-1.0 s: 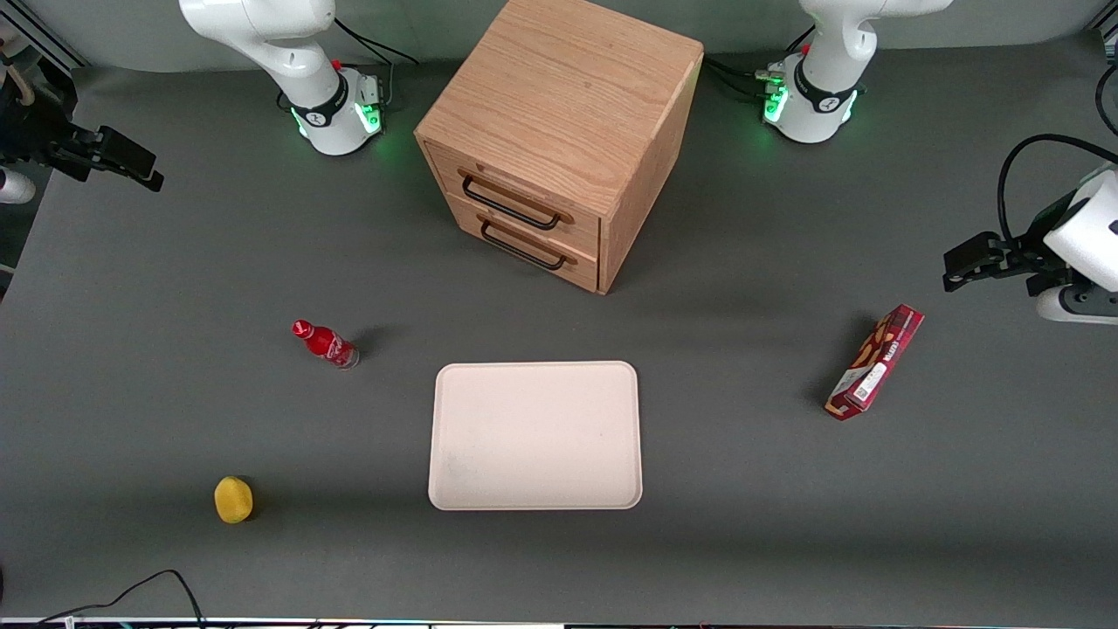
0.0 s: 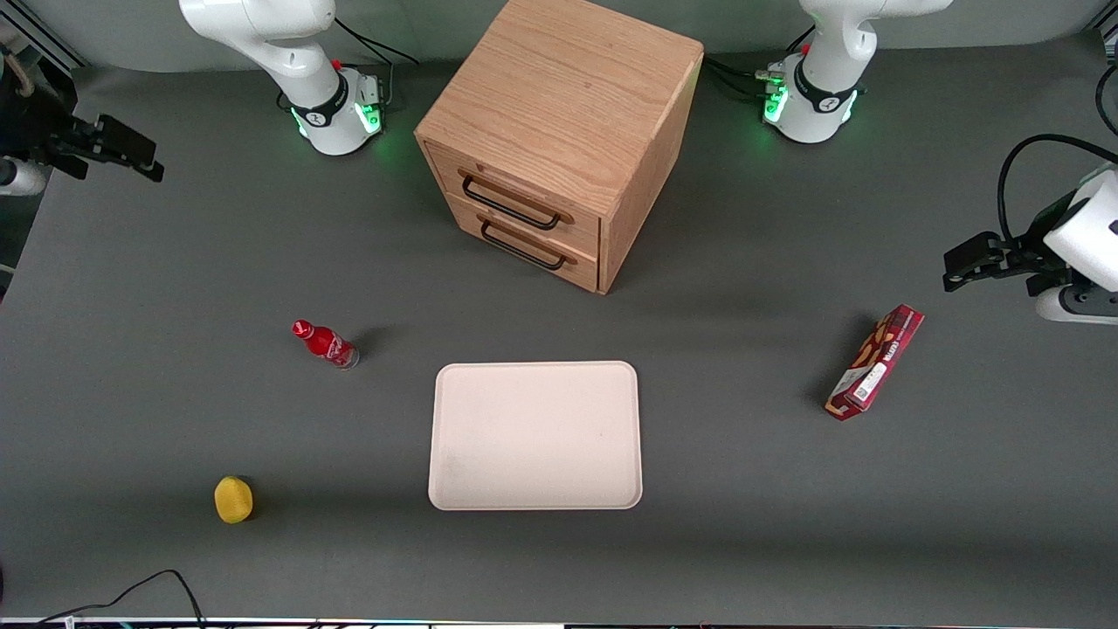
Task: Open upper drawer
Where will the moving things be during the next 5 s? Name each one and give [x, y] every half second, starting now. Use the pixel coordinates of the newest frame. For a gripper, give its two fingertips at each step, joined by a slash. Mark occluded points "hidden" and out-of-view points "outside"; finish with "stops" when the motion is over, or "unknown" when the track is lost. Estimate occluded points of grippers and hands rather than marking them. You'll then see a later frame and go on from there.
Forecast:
wooden upper drawer with black handle: [548, 138] [548, 138] [548, 138] [548, 138] [548, 138] [548, 138] [548, 138] [548, 138] [531, 166] [514, 197] [504, 213]
gripper: [91, 174]/[161, 176] [170, 190]/[233, 152] [313, 206]/[349, 146] [409, 229]/[438, 174] [446, 243]/[476, 193] [471, 250]/[499, 203] [482, 249]/[510, 205] [485, 253]/[513, 209] [471, 287]/[501, 244] [451, 325]/[482, 284] [437, 343]/[469, 302]

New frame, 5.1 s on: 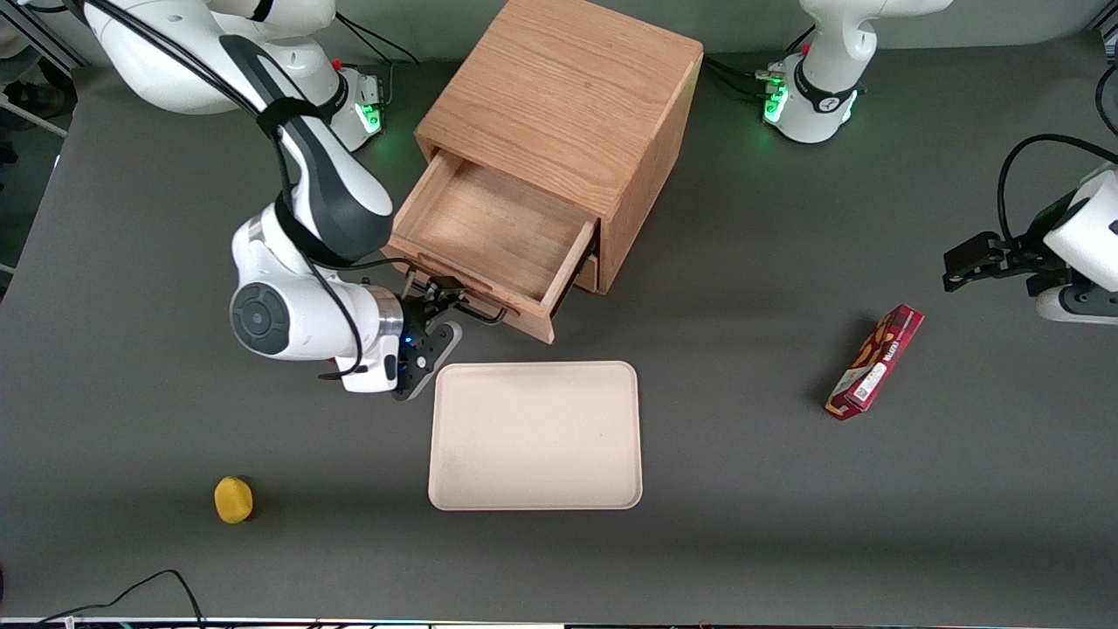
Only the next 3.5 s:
wooden upper drawer with black handle: [501, 217] [495, 229] [488, 241] [479, 257] stops
gripper: [432, 343]/[464, 302] [426, 350]/[458, 308] [417, 370]/[451, 329] [404, 382]/[438, 342] [399, 377]/[435, 335] [330, 285]/[386, 244] [184, 244]/[261, 239] [80, 213]/[149, 224]

